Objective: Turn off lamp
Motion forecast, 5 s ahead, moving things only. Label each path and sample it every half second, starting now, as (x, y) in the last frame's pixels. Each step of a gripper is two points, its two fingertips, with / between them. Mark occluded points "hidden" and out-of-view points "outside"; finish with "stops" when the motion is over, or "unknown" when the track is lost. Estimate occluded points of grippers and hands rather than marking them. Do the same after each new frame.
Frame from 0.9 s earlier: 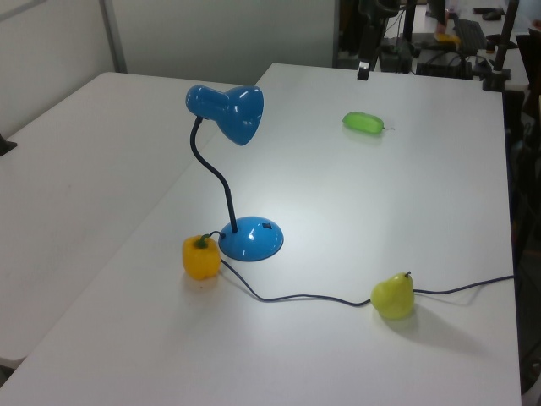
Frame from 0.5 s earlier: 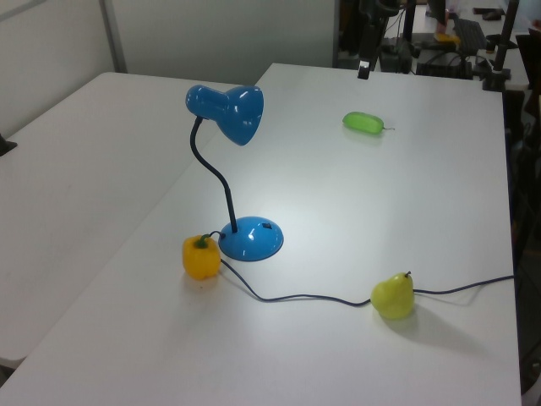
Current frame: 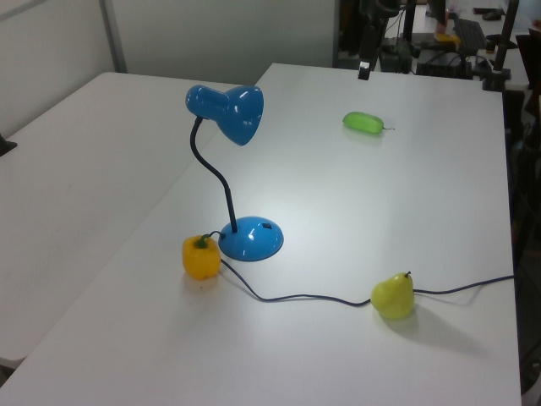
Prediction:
gripper: (370, 66)/(363, 79) (366, 77)/(363, 82) (362, 83)/(362, 83) (356, 106)/(356, 106) (336, 150)/(336, 150) (307, 182)/(307, 183) (288, 198)/(288, 198) (278, 214)/(278, 214) (277, 219)/(277, 219) (270, 221)/(270, 221) (269, 224)/(269, 224)

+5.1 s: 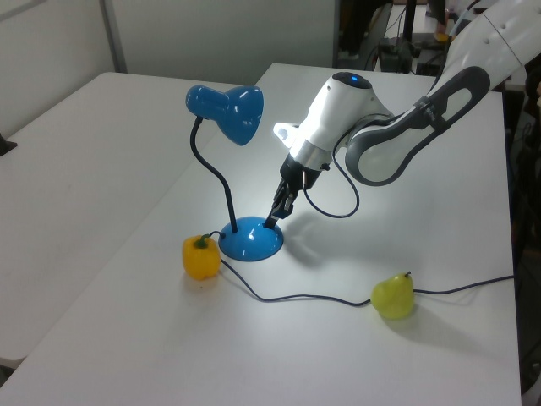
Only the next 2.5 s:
gripper: (269, 224)/(269, 224) (270, 226)/(270, 226) (277, 229)/(277, 229) (326, 200)/(326, 208) (374, 123)/(368, 143) (410, 53)/(393, 68)

